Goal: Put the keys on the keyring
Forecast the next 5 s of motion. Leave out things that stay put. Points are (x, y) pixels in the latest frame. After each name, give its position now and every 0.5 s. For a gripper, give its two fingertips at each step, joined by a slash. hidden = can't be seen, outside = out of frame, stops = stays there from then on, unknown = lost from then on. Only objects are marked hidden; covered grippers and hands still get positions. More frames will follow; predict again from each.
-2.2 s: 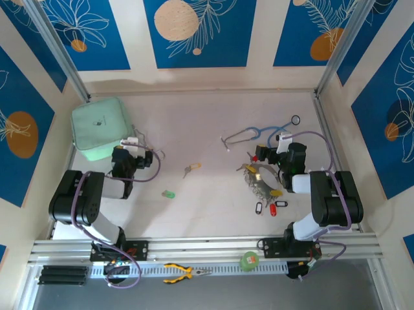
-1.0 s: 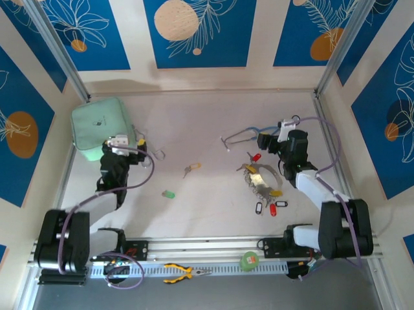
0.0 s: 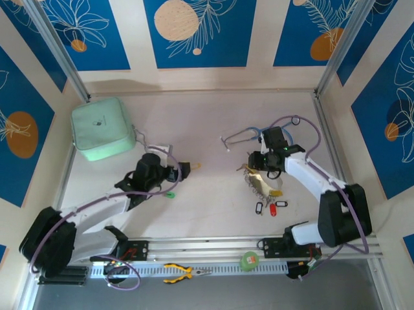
robot's left gripper: (168, 160)/(187, 163) (183, 163)/(202, 166) (186, 159)/(205, 162) (186, 159)/(205, 162) (186, 158)/(205, 162) (187, 157)/(205, 160) (188, 158)/(206, 161) (187, 158)/(206, 161) (187, 157)/(206, 160) (182, 161)/(201, 164) (179, 158)/(198, 162)
robot's right gripper: (253, 164)/(262, 164) (247, 173)/(252, 174) (249, 179)/(254, 181) (248, 181)/(254, 182) (251, 181)/(254, 182) (251, 176)/(255, 177) (250, 172)/(255, 175) (247, 172)/(251, 175) (245, 163)/(251, 164) (238, 169)/(243, 163) (243, 174)/(246, 168)

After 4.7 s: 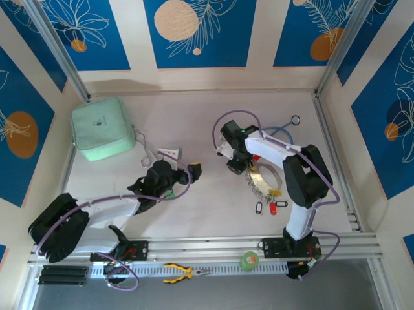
large metal keyring with tagged keys: (265, 181) (265, 181) (265, 181) (262, 182) (250, 187) (237, 191) (235, 192) (232, 194) stops
robot's left gripper: (179, 160)/(198, 164) (178, 158)/(198, 162) (178, 159)/(197, 163) (177, 158)/(197, 162) (173, 155)/(193, 162) (193, 168)/(200, 176) (211, 179)/(213, 184) (213, 180)/(214, 184) (203, 167)/(207, 174) (202, 177)/(204, 182) (208, 184)/(209, 189)
robot's right gripper: (238, 170)/(242, 163) (245, 174)/(247, 169) (247, 171)/(248, 169) (248, 170)/(248, 169) (235, 167)/(235, 166) (223, 176)/(223, 176) (218, 180)/(218, 180) (217, 181)/(217, 180) stops

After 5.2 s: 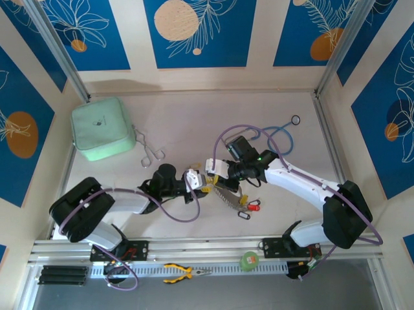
large metal keyring with tagged keys: (230, 194) (230, 194) (231, 194) (225, 189) (216, 190) (214, 190) (214, 190) (214, 190) (215, 191) (212, 190) (199, 188)
robot's left gripper: (210, 183)/(211, 189) (211, 183)/(212, 189) (212, 184)/(212, 185) (209, 177)/(209, 177) (201, 184)/(201, 184) (201, 184)/(201, 184) (201, 184)/(201, 185) (201, 185)/(201, 185) (201, 185)/(202, 187) (201, 185)/(201, 186) (191, 175)/(192, 175)
robot's right gripper: (216, 183)/(216, 183) (215, 183)/(215, 183) (216, 184)/(216, 183) (224, 171)/(226, 164) (214, 186)/(215, 179) (209, 188)/(208, 182) (210, 186)/(210, 179) (208, 187)/(208, 184) (207, 186)/(207, 186) (206, 187)/(206, 182) (198, 193)/(198, 190)

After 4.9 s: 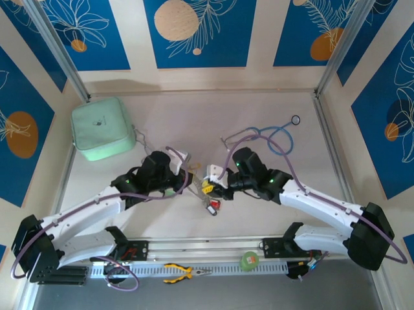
large metal keyring with tagged keys: (201, 189) (192, 185) (186, 184) stops
robot's left gripper: (193, 175)/(193, 175) (184, 178)/(185, 178) (183, 180)/(184, 180) (185, 185)/(185, 185) (186, 184)/(186, 184) (185, 184)/(185, 183) (181, 186)/(185, 175) (161, 162)/(173, 166) (175, 177)/(179, 185) (181, 181)/(182, 185) (182, 184)/(182, 184)
robot's right gripper: (204, 189)/(204, 185) (189, 188)/(190, 184) (190, 193)/(191, 188) (198, 187)/(199, 182) (191, 188)/(192, 183) (188, 185)/(188, 182) (187, 182)/(187, 182) (188, 181)/(188, 181) (188, 183)/(188, 182) stops

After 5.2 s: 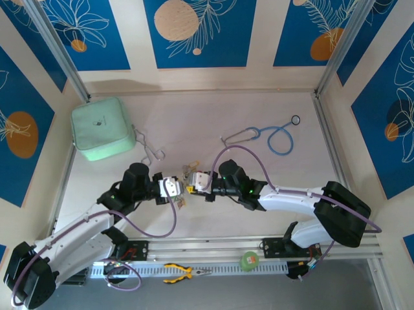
large metal keyring with tagged keys: (184, 184) (184, 184) (185, 184) (186, 185) (186, 186) (185, 188) (185, 192) (185, 192) (186, 193) stops
robot's left gripper: (182, 184)/(182, 184) (182, 183)/(182, 184) (182, 183)/(183, 187) (184, 188)/(184, 188) (185, 188)/(185, 189) (175, 170)/(181, 186) (160, 163)/(171, 176) (156, 162)/(168, 172) (150, 163)/(162, 167) (153, 196)/(161, 192) (156, 192)/(161, 190)
robot's right gripper: (188, 187)/(189, 183) (188, 184)/(188, 184) (189, 187)/(189, 187) (189, 189)/(189, 187) (188, 189)/(188, 188) (195, 194)/(195, 194) (197, 196)/(197, 196) (197, 195)/(197, 195) (199, 195)/(199, 195) (203, 196)/(203, 196) (203, 197)/(203, 196)

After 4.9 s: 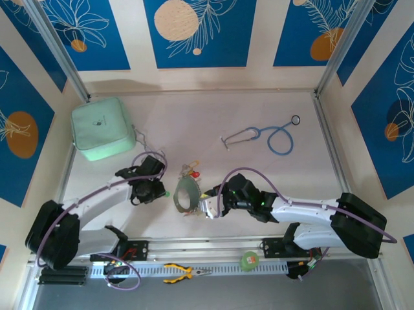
key with green tag: (164, 194) (164, 194) (164, 194) (164, 194) (164, 193) (165, 192) (168, 193) (168, 193) (168, 193) (167, 189) (166, 184)
robot's left gripper: (154, 196)/(160, 193) (156, 186)/(163, 187) (158, 190)/(164, 192) (159, 191)/(164, 192) (159, 189)/(160, 189) (162, 184)/(163, 184) (165, 187)/(165, 187) (164, 187)/(166, 188) (163, 187)/(166, 188) (164, 187)/(164, 187) (165, 168)/(166, 168)

